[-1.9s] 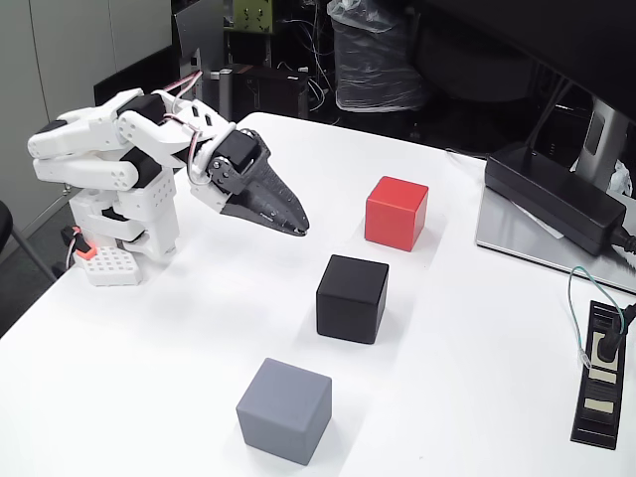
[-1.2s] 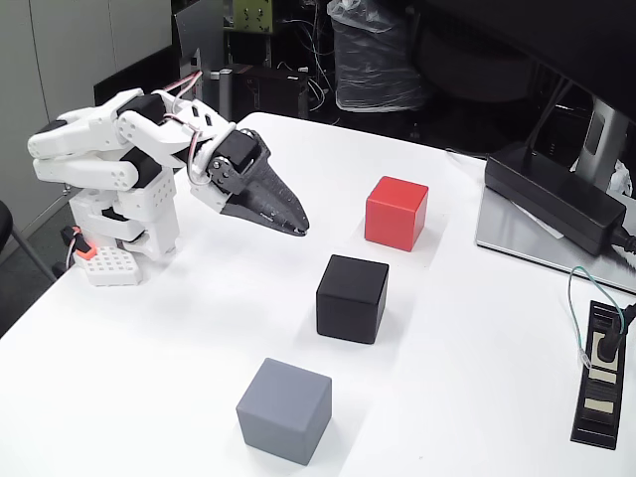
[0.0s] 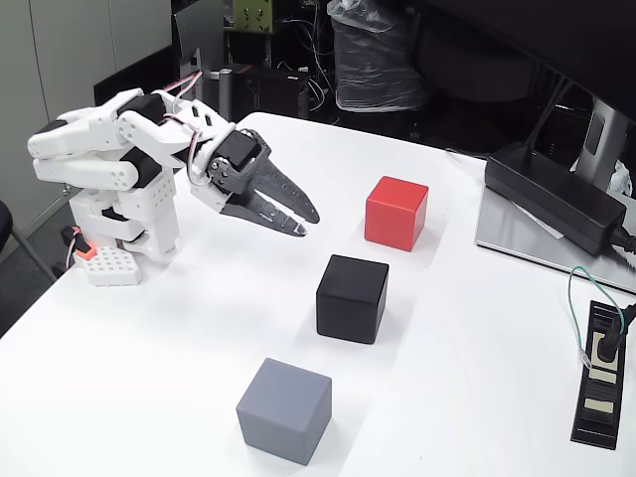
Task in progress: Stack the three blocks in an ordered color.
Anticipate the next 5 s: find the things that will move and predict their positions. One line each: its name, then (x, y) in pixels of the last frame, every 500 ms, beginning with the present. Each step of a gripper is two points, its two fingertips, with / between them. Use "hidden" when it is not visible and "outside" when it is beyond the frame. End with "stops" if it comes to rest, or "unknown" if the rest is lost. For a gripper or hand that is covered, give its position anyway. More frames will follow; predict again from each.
gripper: (311, 235)/(319, 225) (283, 176)/(309, 132) (235, 136)/(260, 81) (240, 226)/(286, 212) (245, 316)/(307, 328) (242, 388)/(303, 414) (238, 391)/(300, 419) (241, 393)/(306, 416) (240, 391)/(329, 422) (256, 373)/(342, 398) (246, 378)/(331, 407)

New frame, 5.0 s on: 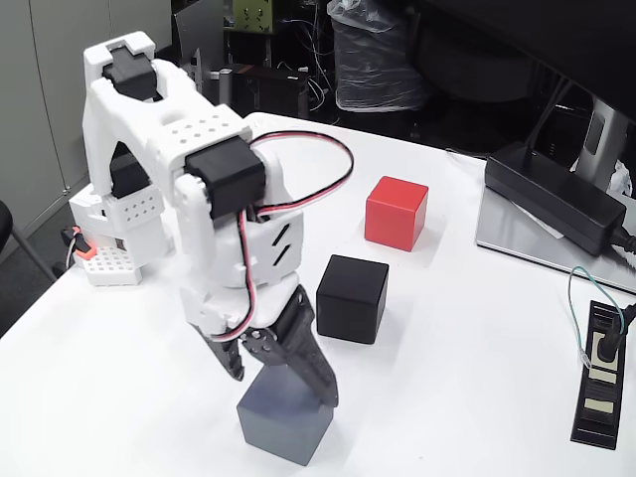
gray cube: (286, 411) (255, 402) (291, 373) (327, 344) (377, 252) (406, 158) (394, 147) (391, 166) (390, 170) (390, 171) (393, 174)
gripper: (246, 378)/(331, 407) (232, 392)/(299, 422) (236, 395)/(298, 421) (272, 362)/(341, 380) (358, 249)/(430, 245) (380, 162)/(437, 150) (369, 162)/(421, 155) (368, 168)/(419, 163) (365, 178)/(416, 176) (365, 179)/(417, 176) (364, 176)/(437, 173)

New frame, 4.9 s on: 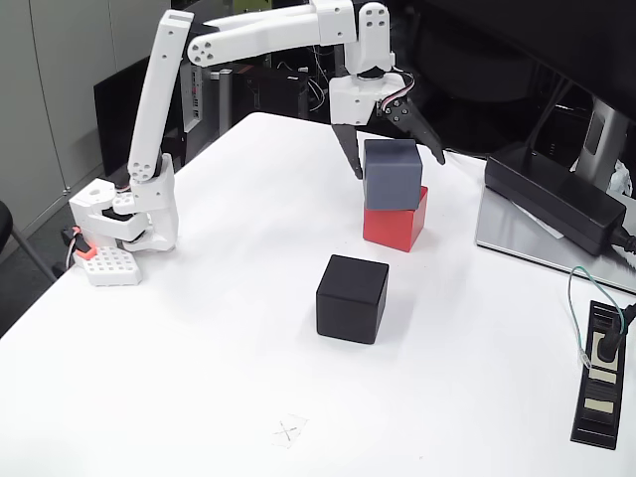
black cube: (353, 298) (353, 298) (353, 298) (353, 298) (344, 298) (340, 296) (354, 278) (382, 205) (410, 133) (389, 72) (383, 89)
gripper: (364, 177)/(437, 174) (370, 147)/(446, 132) (312, 198)/(399, 195) (299, 254)/(394, 258) (307, 301)/(394, 312) (307, 317)/(380, 328) (321, 310)/(378, 315) (346, 262)/(405, 263) (382, 146)/(440, 120) (362, 92)/(410, 62) (361, 112)/(410, 90)

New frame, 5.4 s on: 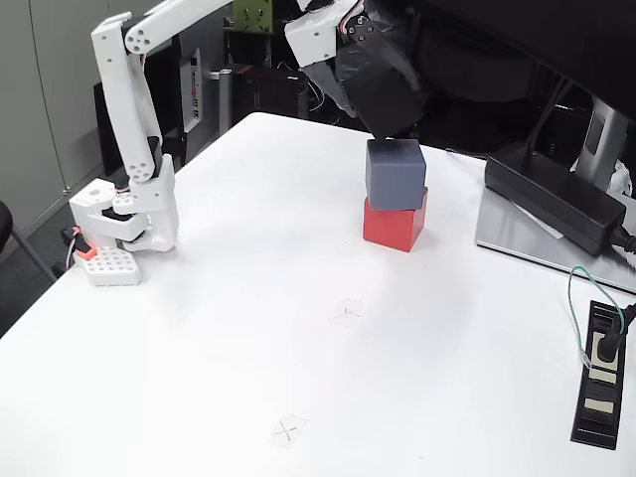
black cube: (384, 98) (391, 127) (391, 127) (391, 129) stops
gripper: (362, 116)/(411, 95) (365, 143)/(418, 128) (365, 143)/(418, 128) (365, 142)/(425, 125) (365, 141)/(427, 124) (357, 91)/(416, 59) (311, 10)/(314, 5) outside (247, 25)/(247, 25) (307, 166)/(307, 166) (318, 214)/(318, 214)

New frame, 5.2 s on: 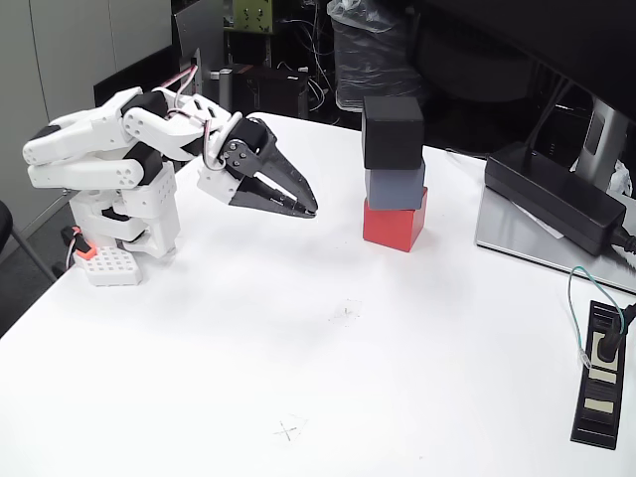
gripper: (319, 215)/(319, 215) (319, 213)/(319, 213) (317, 216)/(317, 216) (316, 219)/(316, 219) (308, 234)/(308, 234) stops

